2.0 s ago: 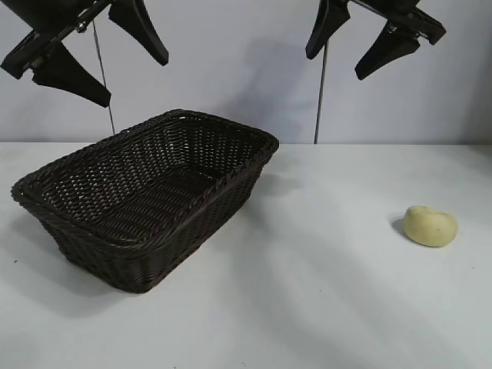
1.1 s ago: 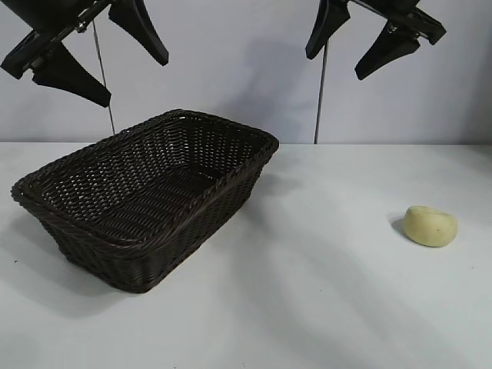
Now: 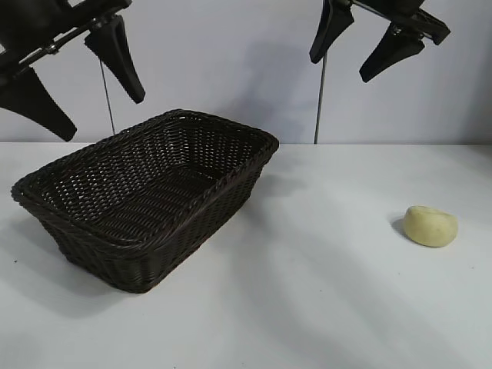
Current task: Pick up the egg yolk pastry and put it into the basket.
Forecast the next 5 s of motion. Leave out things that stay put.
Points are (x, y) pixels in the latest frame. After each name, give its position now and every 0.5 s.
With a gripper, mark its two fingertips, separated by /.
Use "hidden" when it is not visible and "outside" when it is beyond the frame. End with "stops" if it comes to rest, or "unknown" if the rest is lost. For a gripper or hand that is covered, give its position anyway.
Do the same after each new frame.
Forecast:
dark wicker basket: (145, 198) (145, 198) (145, 198) (145, 198) (145, 198) (145, 198) (147, 197) (157, 196) (167, 193) (166, 175) (178, 167)
robot's left gripper: (96, 141)/(143, 117) (65, 135)/(120, 108) (52, 191)/(109, 160) (31, 217)/(87, 186) (16, 219)/(70, 189) (39, 258)/(88, 226) (55, 265)/(92, 239) (72, 251)/(81, 245) (65, 240)/(74, 234) (56, 199)/(65, 194) (72, 169)/(80, 166)

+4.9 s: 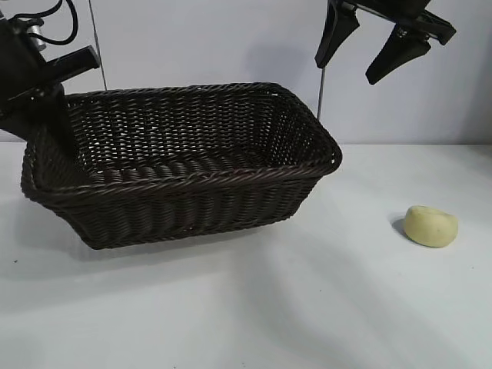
dark wicker basket: (179, 165) (189, 182) (215, 205) (219, 211) stops
robot's left gripper: (72, 172)/(80, 169) (101, 169)/(108, 166) (134, 189)/(141, 187) (131, 204)/(138, 202) (120, 201)/(152, 191) (98, 138)/(132, 130) (86, 102)/(123, 87) (116, 117)/(150, 97) (119, 112)/(153, 91) stops
robot's right gripper: (324, 77)/(358, 89) (324, 77)/(358, 89) (324, 77)/(357, 88) (324, 77)/(357, 88) (324, 77)/(357, 88) (324, 77)/(357, 88) (324, 77)/(357, 88) (324, 77)/(357, 88) (325, 81)/(359, 92) (374, 94)/(410, 104) (410, 100)/(449, 107)

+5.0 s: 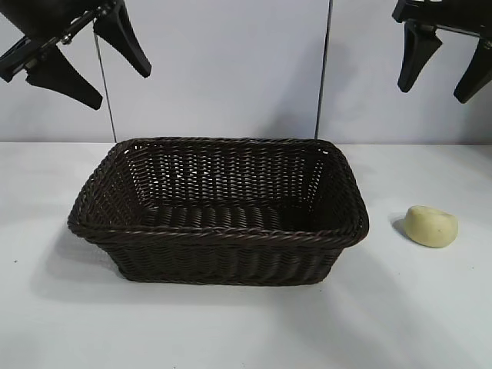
yellow egg yolk pastry: (430, 226) (430, 226) (430, 226) (434, 227) (436, 223) (431, 160) (384, 122) (317, 125) (270, 156) (250, 189) (249, 210)
robot's right gripper: (410, 100)/(448, 107) (421, 161)/(462, 167) (413, 192)/(452, 198) (408, 232)/(446, 237) (422, 240)/(435, 241) (427, 188)/(434, 189) (384, 125)/(391, 126) (309, 136)/(316, 137) (253, 161)/(261, 161) (234, 188)/(256, 190) (229, 155)/(270, 163)

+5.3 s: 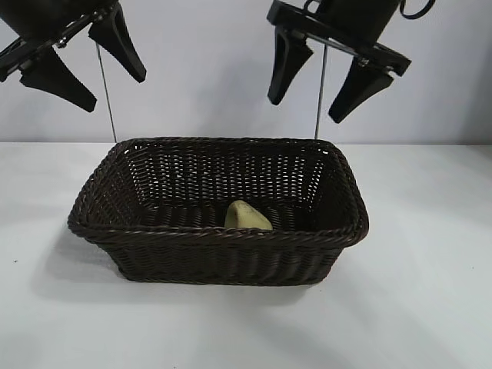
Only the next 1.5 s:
robot's right gripper: (277, 116)/(317, 128) (297, 98)/(336, 111) stops

